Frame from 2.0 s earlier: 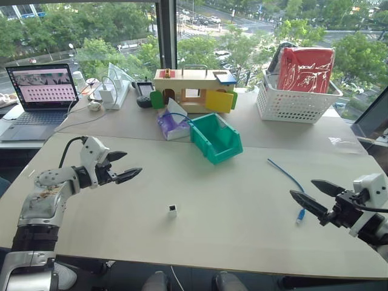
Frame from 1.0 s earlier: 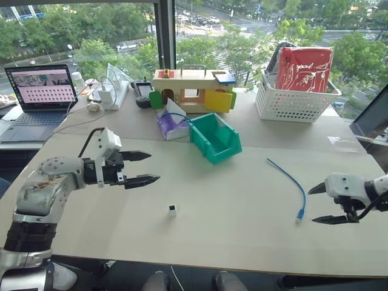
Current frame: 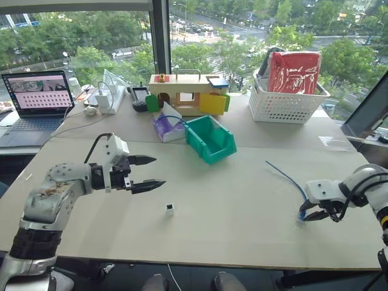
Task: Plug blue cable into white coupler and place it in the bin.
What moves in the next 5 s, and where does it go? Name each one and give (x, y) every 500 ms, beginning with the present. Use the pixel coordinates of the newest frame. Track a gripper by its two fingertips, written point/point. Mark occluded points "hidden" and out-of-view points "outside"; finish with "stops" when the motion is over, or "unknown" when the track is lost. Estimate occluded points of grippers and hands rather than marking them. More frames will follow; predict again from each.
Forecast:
blue network cable: (295, 186) (286, 199) (247, 196) (247, 196) (248, 196) (248, 196) (248, 194) (253, 186) (270, 186) (266, 188) (261, 188)
left gripper: (157, 159)/(166, 181) (164, 156)/(173, 179) (178, 159)/(184, 183) (198, 163)/(202, 188) (216, 173)/(215, 198) (213, 186)/(211, 207) (218, 189)/(217, 200) (222, 190)/(223, 194) (233, 197)/(234, 202) (236, 194)/(237, 201) (236, 193)/(238, 199)
right gripper: (299, 210)/(303, 219) (261, 196)/(260, 201) (217, 195)/(216, 199) (234, 186)/(229, 196) (252, 183)/(242, 198) (264, 193)/(252, 207) (265, 194)/(254, 206) (263, 196)/(250, 199) (247, 192)/(241, 191) (239, 190)/(235, 188) (240, 190)/(235, 188)

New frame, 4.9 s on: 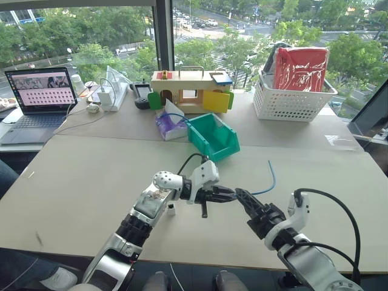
blue network cable: (261, 188) (262, 190) (268, 185) (272, 181) (263, 178) (261, 179) (264, 179) (271, 179) (276, 181) (279, 182) (275, 180)
white coupler: (173, 210) (173, 210) (173, 210) (173, 210) (173, 210) (173, 210) (177, 198) (198, 190) (202, 189) stops
left gripper: (236, 192)/(238, 198) (236, 194)/(237, 201) (239, 194)/(240, 199) (212, 150)/(223, 168) (170, 170)/(183, 188) (174, 191)/(186, 211) (183, 193)/(188, 203) (205, 189)/(205, 197) (208, 182)/(207, 196) (205, 173)/(204, 197) (179, 178)/(182, 197)
right gripper: (240, 190)/(235, 189) (238, 189)/(233, 188) (242, 192)/(238, 191) (246, 188)/(242, 187) (240, 187)/(236, 186) (239, 187)/(234, 186) (241, 187)/(237, 186) (247, 186)/(242, 185) (250, 187)/(246, 185) (252, 188)/(248, 187) (249, 186)/(245, 185)

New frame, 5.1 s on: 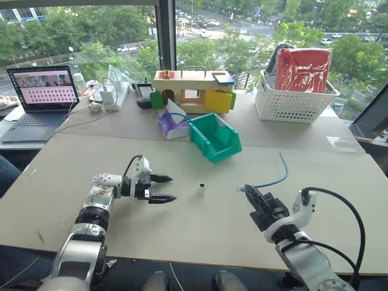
blue network cable: (275, 180) (264, 185) (261, 191) (259, 193) (260, 192) (261, 190) (262, 189) (266, 185) (269, 181) stops
white coupler: (202, 189) (202, 189) (202, 189) (202, 189) (204, 189) (204, 185) (204, 180) (208, 199) (212, 207) (213, 203) (215, 202)
left gripper: (173, 179)/(177, 198) (170, 198)/(189, 211) (174, 194)/(193, 202) (187, 188)/(205, 195) (196, 183)/(212, 188) (200, 182)/(211, 186) (201, 180)/(207, 184) (207, 197)/(209, 205) (212, 204)/(211, 213) (214, 199)/(212, 210) (215, 193)/(212, 212)
right gripper: (249, 186)/(244, 185) (241, 192)/(236, 190) (239, 198)/(235, 197) (236, 199)/(232, 198) (236, 197)/(231, 196) (236, 196)/(232, 195) (236, 195)/(233, 193) (241, 190)/(237, 189) (243, 187)/(238, 186) stops

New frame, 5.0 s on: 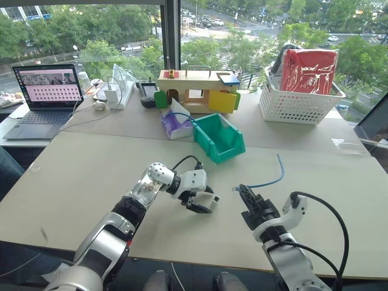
blue network cable: (270, 181) (273, 179) (274, 178) (268, 175) (253, 171) (246, 173) (243, 170) (239, 168) (241, 162) (257, 141) (273, 120)
white coupler: (215, 202) (215, 202) (217, 199) (219, 193) (218, 196) (219, 197) (219, 198) (219, 200) (221, 197) (230, 179) (238, 160)
left gripper: (215, 193)/(212, 212) (217, 194)/(215, 213) (220, 193)/(220, 208) (221, 192)/(222, 200) (217, 196)/(221, 203) (217, 197)/(221, 204) (218, 198)/(222, 205) (218, 199)/(222, 206) (218, 199)/(223, 207) (217, 199)/(225, 211) (216, 198)/(227, 215)
right gripper: (244, 186)/(239, 184) (246, 183)/(241, 182) (247, 184)/(243, 183) (242, 186)/(239, 186) (232, 185)/(228, 186) (227, 188)/(223, 188) (227, 189)/(223, 190) (226, 190)/(222, 191) (228, 187)/(224, 188) (239, 168)/(234, 169) (249, 149)/(245, 150)

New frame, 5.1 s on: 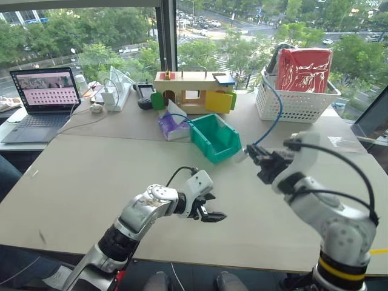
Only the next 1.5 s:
blue network cable: (276, 116) (252, 106) (227, 111) (213, 114)
left gripper: (216, 198)/(227, 216) (206, 177)/(220, 194) (192, 160)/(209, 174) (181, 149)/(199, 161)
right gripper: (251, 145)/(247, 146) (247, 120)/(237, 124) (243, 108)/(227, 114) (252, 117)/(233, 126)

